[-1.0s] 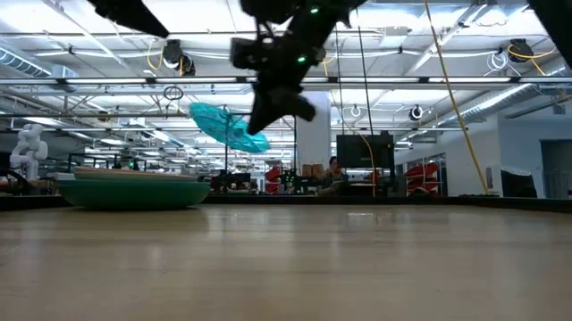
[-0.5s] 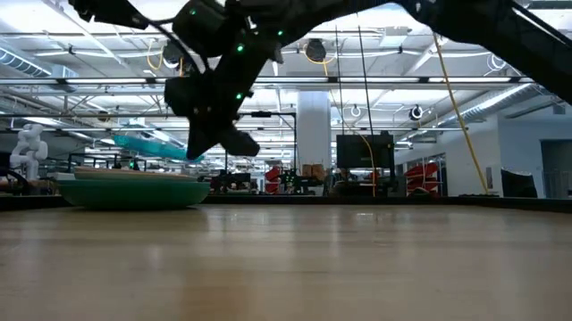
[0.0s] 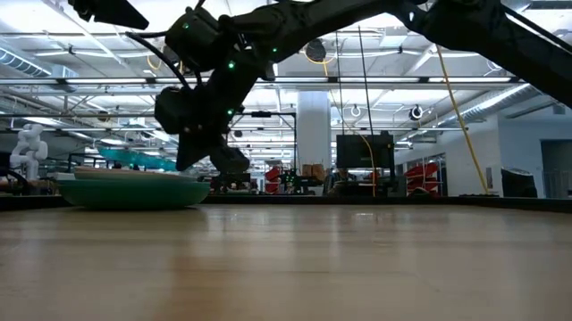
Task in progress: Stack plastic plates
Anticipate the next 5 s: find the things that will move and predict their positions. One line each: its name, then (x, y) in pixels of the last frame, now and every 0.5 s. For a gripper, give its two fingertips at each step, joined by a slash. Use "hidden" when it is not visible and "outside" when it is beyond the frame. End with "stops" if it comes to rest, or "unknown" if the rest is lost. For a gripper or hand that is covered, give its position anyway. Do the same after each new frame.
robot's left gripper: (150, 28)/(152, 26) (150, 28)/(152, 26) (150, 28)/(152, 26) (150, 28)/(152, 26) (150, 28)/(152, 26) (151, 29)/(152, 27) (157, 42)/(158, 40) (160, 75)/(160, 71) (178, 59)/(177, 56) (159, 78)/(157, 76) (146, 89)/(146, 89)
robot's right gripper: (180, 166)/(180, 166) (176, 162)/(174, 157) (177, 158)/(176, 146) (165, 157)/(177, 150) (160, 144)/(170, 139) (201, 127)/(207, 124) (291, 89)/(295, 89) (378, 65)/(379, 68) (413, 68)/(414, 73) (419, 75)/(419, 80) (430, 62)/(426, 70)

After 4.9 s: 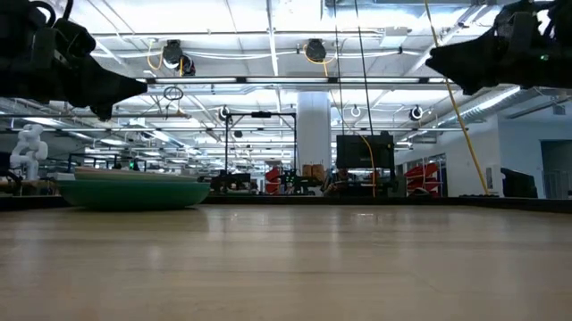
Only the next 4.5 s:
robot's right gripper: (429, 63)/(425, 72) (425, 105)/(424, 109) (426, 115)/(426, 122) stops

